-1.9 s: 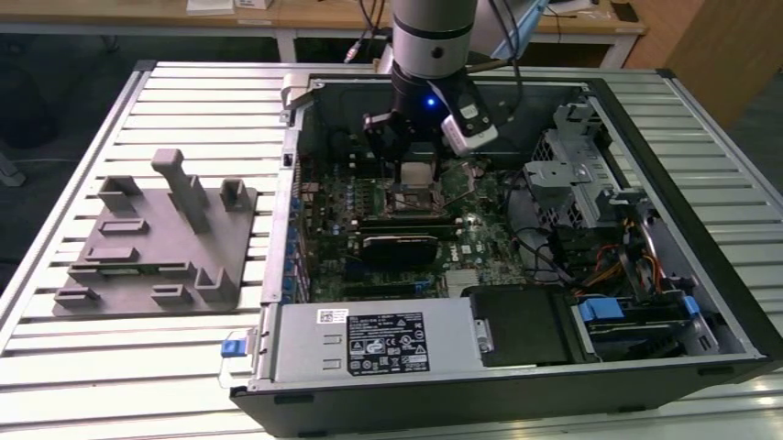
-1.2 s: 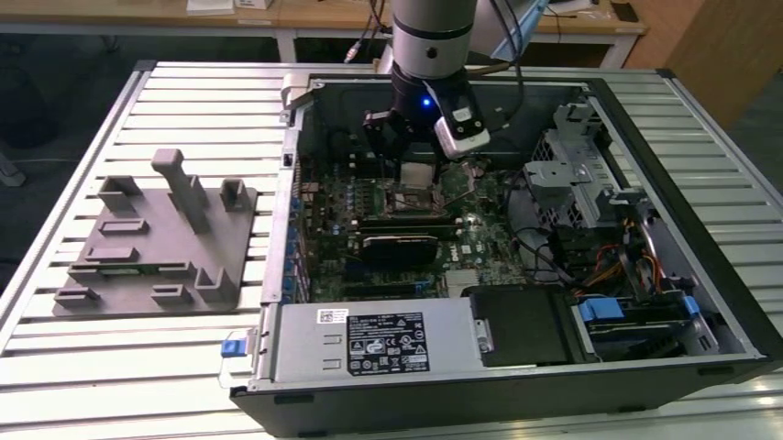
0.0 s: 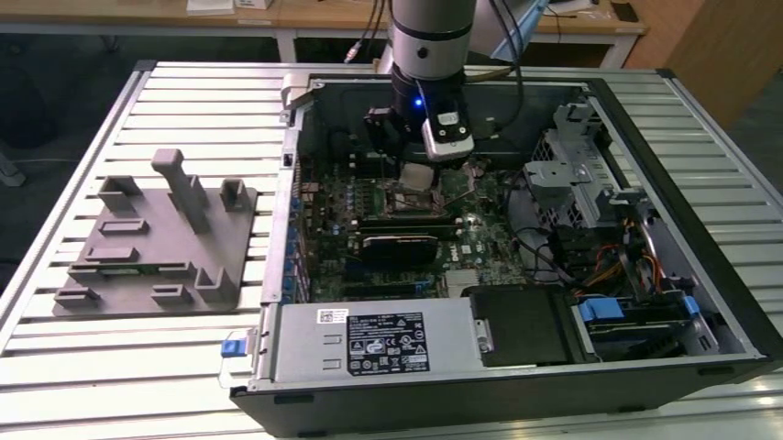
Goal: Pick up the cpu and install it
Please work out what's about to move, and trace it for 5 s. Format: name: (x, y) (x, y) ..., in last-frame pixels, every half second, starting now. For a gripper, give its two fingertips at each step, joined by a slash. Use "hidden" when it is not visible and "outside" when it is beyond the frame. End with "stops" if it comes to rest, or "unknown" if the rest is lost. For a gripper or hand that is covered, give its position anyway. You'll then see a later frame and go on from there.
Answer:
gripper: (433, 189)/(402, 182) (433, 191)/(403, 182) (432, 193)/(403, 182) (432, 194)/(404, 182) (431, 196)/(405, 181) (431, 197)/(406, 181) (430, 199)/(407, 181) (429, 200)/(409, 181) stops

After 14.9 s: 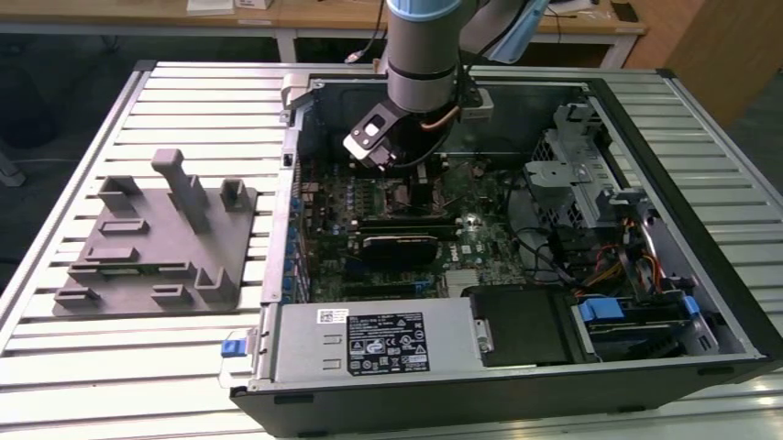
gripper: (414, 216)/(410, 194) (414, 216)/(410, 194) (414, 217)/(410, 192) (414, 215)/(410, 191) (414, 214)/(410, 189) (415, 212)/(410, 187) (415, 211)/(410, 186) (414, 209)/(411, 190) (413, 205)/(411, 195) stops

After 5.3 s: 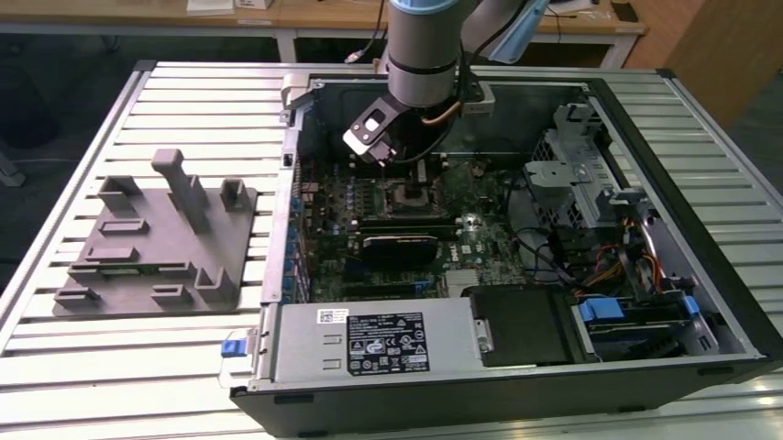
gripper: (412, 201)/(412, 201) (412, 201)/(412, 201) (412, 201)/(412, 201) (413, 196)/(413, 196) (414, 189)/(414, 188) (415, 181)/(415, 180) (417, 173)/(417, 173) stops

